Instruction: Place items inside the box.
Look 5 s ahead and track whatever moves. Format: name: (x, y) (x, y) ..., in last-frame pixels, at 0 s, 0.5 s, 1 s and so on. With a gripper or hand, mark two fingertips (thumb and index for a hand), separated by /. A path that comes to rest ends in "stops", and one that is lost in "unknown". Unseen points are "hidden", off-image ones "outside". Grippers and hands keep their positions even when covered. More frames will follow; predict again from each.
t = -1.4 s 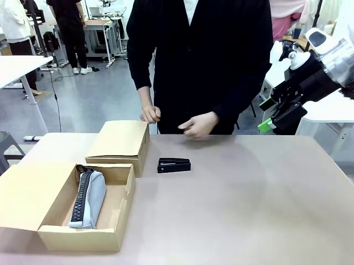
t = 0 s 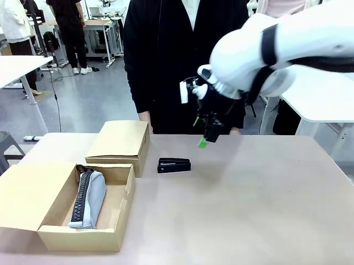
black stapler: (174, 165) (174, 165) (174, 165) (174, 165) (174, 165) (174, 166) (174, 166) (178, 168) (183, 170) (188, 172) (167, 170)
hand on the left: (152, 131)/(150, 137) (157, 129)/(155, 136) (161, 126)/(160, 134) (165, 124)/(164, 132) (166, 125)/(165, 133) (166, 125)/(165, 133) (167, 125)/(166, 133) (168, 127)/(167, 134) (169, 129)/(167, 136) stops
hand on the right: (231, 134)/(233, 140) (233, 134)/(235, 140) (234, 134)/(237, 140) (236, 134)/(238, 140) stops
robot's right gripper: (200, 127)/(202, 145) (180, 142)/(185, 159) (180, 157)/(184, 172) (176, 159)/(177, 173) (174, 161)/(175, 175) (175, 167)/(175, 170) (175, 166)/(175, 168) (180, 163)/(180, 169) (190, 168)/(186, 172) (189, 170)/(185, 176) (175, 169)/(168, 172)

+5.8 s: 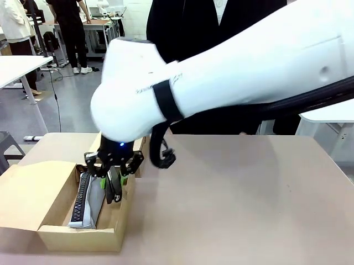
black stapler: (113, 185) (106, 187) (105, 189) (113, 206) stops
hand on the right: (240, 136)/(242, 142) (240, 136)/(242, 142) (240, 136)/(242, 142) (239, 136)/(241, 142) (238, 135)/(240, 141) (236, 134)/(238, 140) (234, 134)/(237, 139) (232, 133)/(235, 139) stops
robot's right gripper: (120, 182)/(105, 183) (115, 186)/(100, 187) (121, 180)/(92, 182) (123, 179)/(91, 181) (127, 176)/(95, 179) (161, 172)/(132, 170) (170, 179)/(142, 173) (179, 162)/(152, 153) (248, 142)/(237, 117) (342, 131)/outside (346, 126)/outside

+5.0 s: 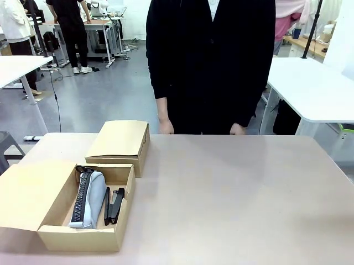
black stapler: (113, 206) (113, 206) (113, 206) (113, 206) (113, 206) (113, 206) (113, 206) (113, 206) (115, 206) (120, 206) (125, 205)
cardboard box with hinged lid: (82, 205) (82, 205) (82, 205) (82, 205) (82, 205) (82, 205) (82, 205) (82, 205) (84, 205) (88, 205) (92, 205)
gray pencil case with black zipper: (88, 199) (88, 199) (88, 199) (88, 199) (88, 199) (88, 199) (88, 199) (88, 199) (90, 199) (95, 198) (99, 198)
hand on the right: (231, 132)/(234, 137) (231, 132)/(235, 138) (230, 133)/(233, 139) (230, 134)/(233, 140) (232, 136)/(235, 142) (236, 137)/(238, 143) (237, 138)/(240, 144) (238, 138)/(240, 144) (238, 139)/(240, 145) outside outside
robot's left gripper: outside outside outside outside outside outside outside outside/(9, 142) outside outside/(1, 176) (7, 199)/(24, 182)

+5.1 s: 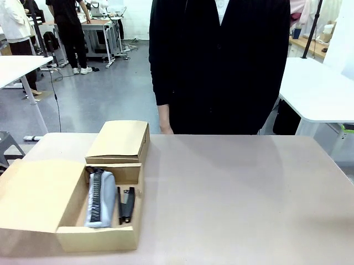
cardboard box with hinged lid: (93, 205) (95, 204) (95, 202) (95, 199) (98, 198) (103, 200) (103, 200) (103, 202) (103, 204) stops
robot's left gripper: (11, 199)/(29, 182) (16, 193)/(35, 177) (11, 185)/(36, 167) (9, 183)/(37, 162) (48, 185)/(75, 163) (72, 176)/(93, 155) (80, 151)/(94, 128) (104, 178)/(116, 154) (112, 188)/(122, 164) (114, 194)/(124, 171) (111, 188)/(121, 166)

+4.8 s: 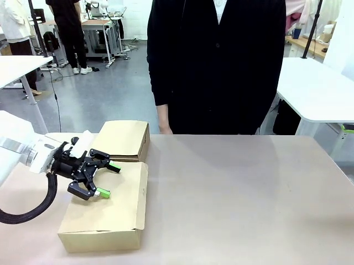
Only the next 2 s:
robot's left gripper: (114, 193)/(124, 169) (97, 170)/(106, 152) (64, 134)/(64, 139) (36, 121)/(42, 142) (45, 122)/(47, 141)

